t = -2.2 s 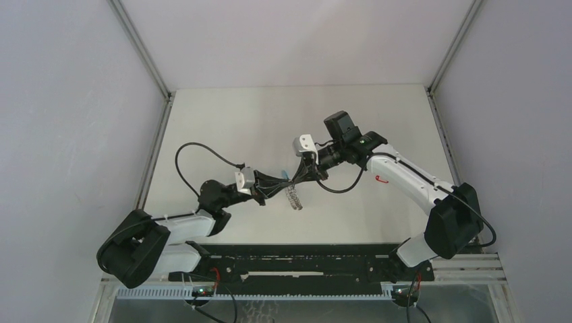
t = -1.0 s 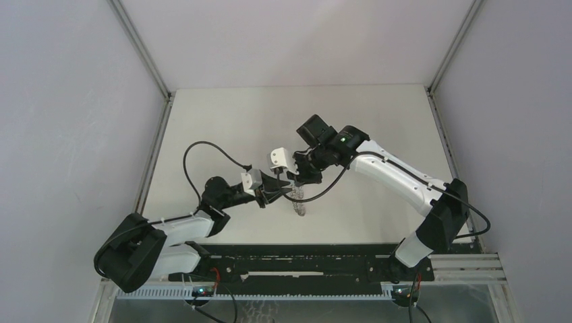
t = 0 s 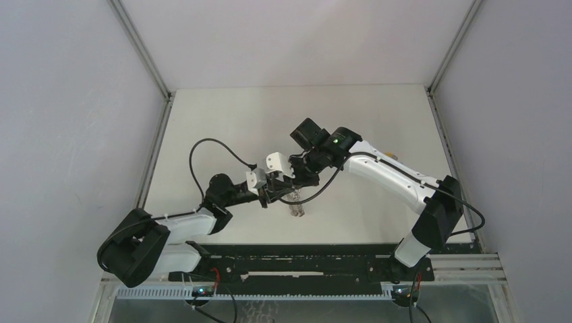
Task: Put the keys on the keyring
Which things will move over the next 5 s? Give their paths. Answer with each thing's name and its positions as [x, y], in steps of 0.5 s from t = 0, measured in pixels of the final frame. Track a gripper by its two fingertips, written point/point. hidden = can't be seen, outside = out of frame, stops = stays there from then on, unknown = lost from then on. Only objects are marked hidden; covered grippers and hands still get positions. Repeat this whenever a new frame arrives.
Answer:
robot's right gripper: [295, 188]/[295, 187] [295, 188]/[294, 187] [303, 182]/[302, 173] [296, 180]/[295, 173] [297, 176]/[297, 175] [298, 179]/[297, 179] [294, 181]/[294, 180] [293, 182]/[293, 182] [291, 187]/[290, 184] [300, 188]/[299, 181] [290, 187]/[289, 180]

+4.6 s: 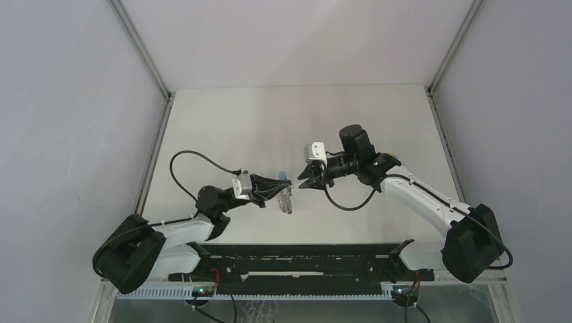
metal keyring holder with blue handle: [285, 195] [287, 196] [291, 192] [295, 190] [295, 192] [293, 199] [292, 197] [295, 195] stops

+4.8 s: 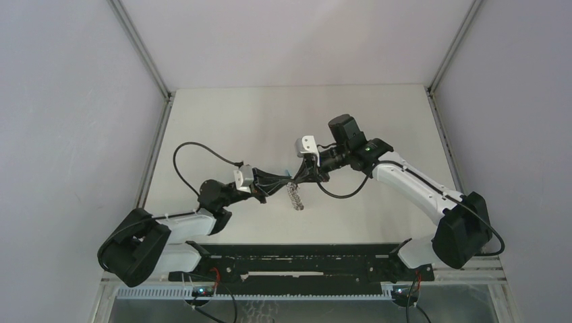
robot's right gripper: [294, 181]/[293, 180] [299, 181]/[299, 181] [298, 183]/[297, 183] [298, 185]/[298, 184] [298, 185]/[297, 184] [299, 185]/[298, 182] [310, 176]/[310, 169] [299, 179]/[298, 172] [298, 176]/[298, 176] [297, 176]/[297, 176] [291, 177]/[291, 177]

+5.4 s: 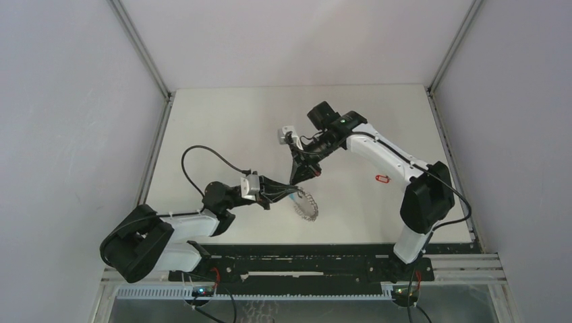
metal keyring holder with blue handle: [303, 203] [298, 195] [301, 196] [300, 192] [299, 191] [299, 189] [301, 191] [303, 194] stops
robot's left gripper: [298, 188]/[298, 188] [297, 182]/[297, 182] [297, 181]/[297, 181] [296, 180]/[296, 180] [295, 177]/[296, 180] [294, 176]/[296, 182] [295, 178]/[296, 182] [296, 177]/[297, 180] [298, 182]/[299, 185] stops
robot's right gripper: [291, 183]/[291, 182] [308, 181]/[307, 174] [301, 182]/[300, 177] [299, 184]/[298, 181] [301, 182]/[301, 181] [301, 179]/[301, 178] [305, 181]/[304, 181] stops

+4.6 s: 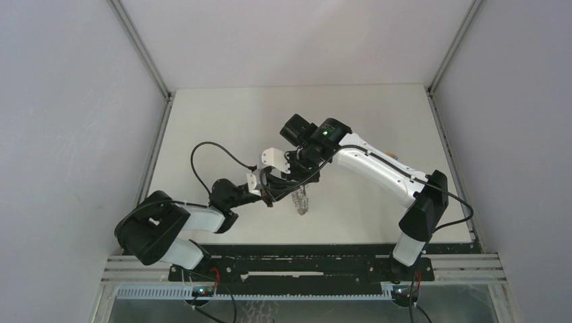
robot's right gripper: [302, 184]/[302, 184] [302, 185]/[301, 184] [301, 185]/[301, 184] [307, 179]/[307, 171] [308, 179]/[307, 171] [303, 181]/[301, 175] [301, 179]/[301, 179] [299, 178]/[299, 178] [296, 181]/[296, 180] [302, 185]/[302, 184] [312, 183]/[311, 175]

